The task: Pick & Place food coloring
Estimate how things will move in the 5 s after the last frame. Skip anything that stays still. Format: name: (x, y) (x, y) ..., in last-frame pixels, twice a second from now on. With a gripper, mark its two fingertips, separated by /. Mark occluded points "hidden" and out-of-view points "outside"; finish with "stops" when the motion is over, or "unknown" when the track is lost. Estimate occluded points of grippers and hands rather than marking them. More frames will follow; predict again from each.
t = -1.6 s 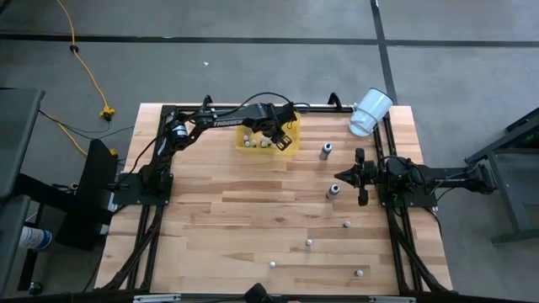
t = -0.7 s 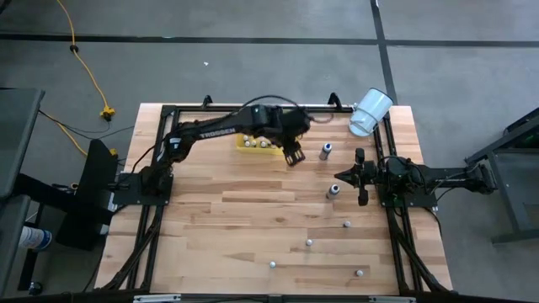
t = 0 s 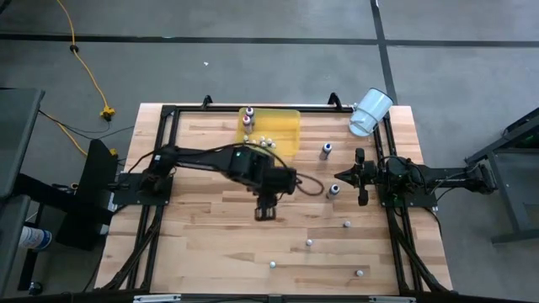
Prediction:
robot's left gripper: (274, 189)/(274, 199) (260, 226)/(254, 235) (271, 252)/(265, 259) (274, 255)/(268, 263) (273, 259)/(267, 266) (278, 258)/(271, 265) (278, 260)/(271, 267) (280, 262)/(274, 269) (278, 263)/(276, 266) (279, 262)/(277, 264) (276, 257)/(275, 260)

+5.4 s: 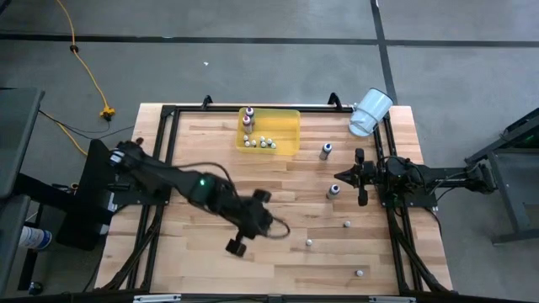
robot's left gripper: (269, 230)/(268, 233) (269, 174)/(270, 176) (263, 143)/(265, 144) (256, 129)/(258, 130) (255, 129)/(257, 130) (254, 132)/(256, 132) (253, 134)/(255, 135) (254, 135)/(256, 136) (254, 136)/(259, 138) (256, 132)/(262, 136) (264, 127)/(270, 132)

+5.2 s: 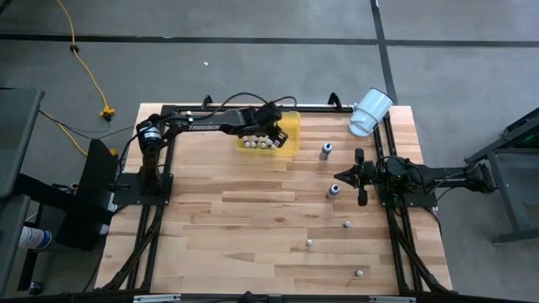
robot's left gripper: (272, 124)/(278, 129) (295, 125)/(298, 133) (303, 147)/(302, 155) (317, 144)/(317, 152) (324, 141)/(324, 150) (328, 138)/(328, 147) stops

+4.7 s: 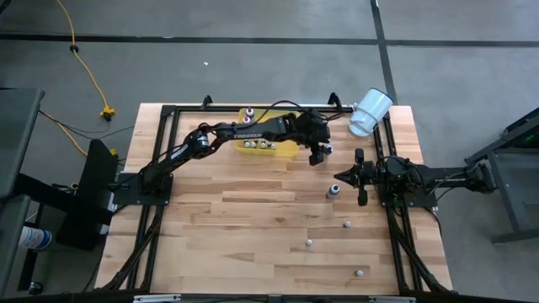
large blue food coloring bottle: (326, 153) (326, 151) (325, 150) (325, 150) (325, 150) (325, 150) (325, 150) (325, 150) (325, 150) (324, 147) (318, 132)
robot's left gripper: (328, 142)/(329, 150) (328, 140)/(329, 148) (327, 139)/(328, 146) (325, 137)/(326, 145) (326, 138)/(327, 149) (327, 141)/(327, 152) (328, 139)/(329, 149) (329, 141)/(330, 151) (329, 145)/(330, 150) (331, 142)/(331, 146) (326, 125)/(328, 130)

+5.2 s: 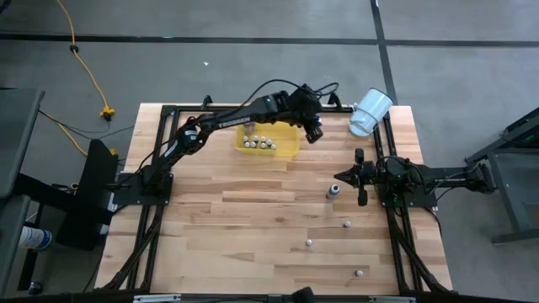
robot's left gripper: (318, 118)/(320, 122) (303, 105)/(307, 109) (280, 101)/(284, 104) (265, 101)/(270, 102) (265, 103)/(270, 104) (267, 104)/(272, 105) (264, 105)/(269, 106) (260, 110)/(265, 111) (258, 113)/(262, 113) (257, 115)/(265, 116) (259, 114)/(266, 115)

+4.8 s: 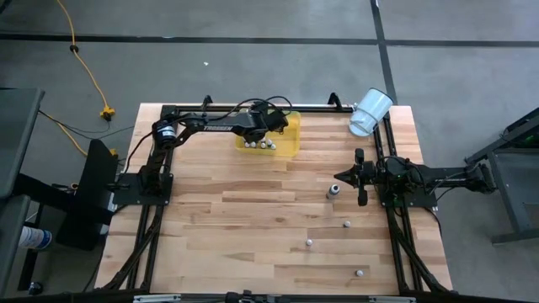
robot's left gripper: (258, 114)/(266, 116) (260, 112)/(268, 114) (262, 103)/(269, 106) (274, 98)/(281, 103) (306, 147)/(304, 156) (311, 178)/(307, 187) (310, 177)/(309, 186) (313, 184)/(312, 193) (324, 175)/(326, 183) (329, 180)/(328, 197) (337, 180)/(336, 197)

